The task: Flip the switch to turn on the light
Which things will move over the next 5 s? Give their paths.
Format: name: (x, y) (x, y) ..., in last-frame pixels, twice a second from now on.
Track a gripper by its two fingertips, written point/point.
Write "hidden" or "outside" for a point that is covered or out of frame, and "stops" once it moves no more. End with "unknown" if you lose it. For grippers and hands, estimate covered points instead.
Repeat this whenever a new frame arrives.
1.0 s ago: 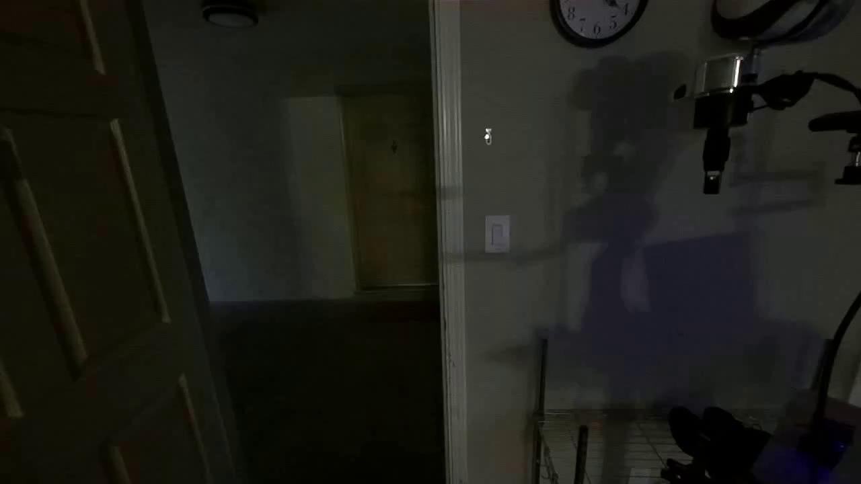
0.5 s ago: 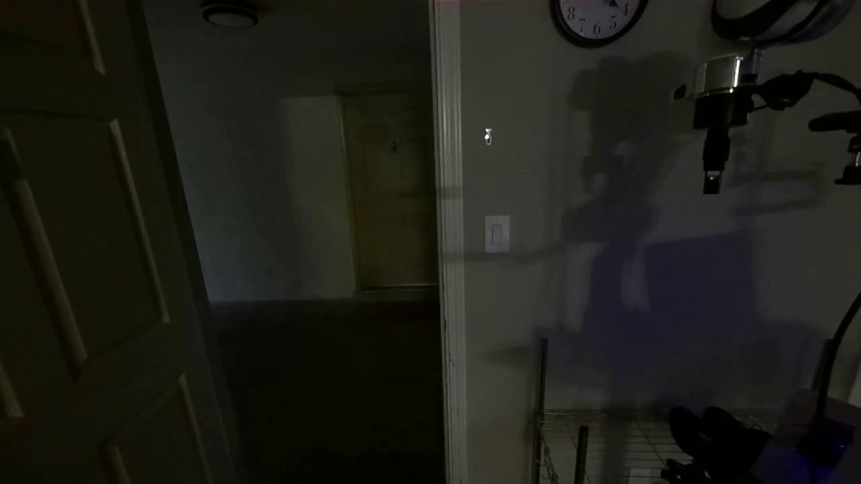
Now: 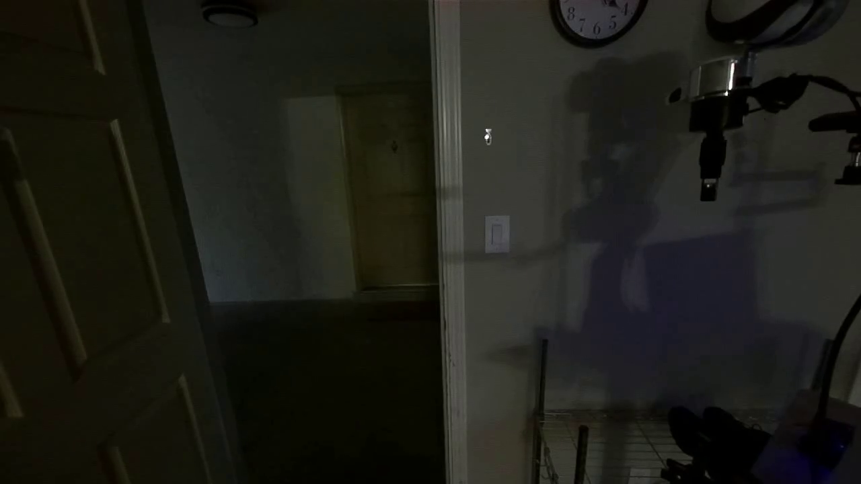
black robot gripper: (704, 200)/(712, 200) (661, 212)/(668, 213) (618, 224)/(624, 225) (581, 234)/(586, 235) (570, 234)/(576, 235) (570, 234)/(576, 235) (567, 233)/(572, 235) (552, 231)/(558, 233) (539, 231)/(544, 233) (527, 231)/(532, 234) (515, 232)/(519, 235)

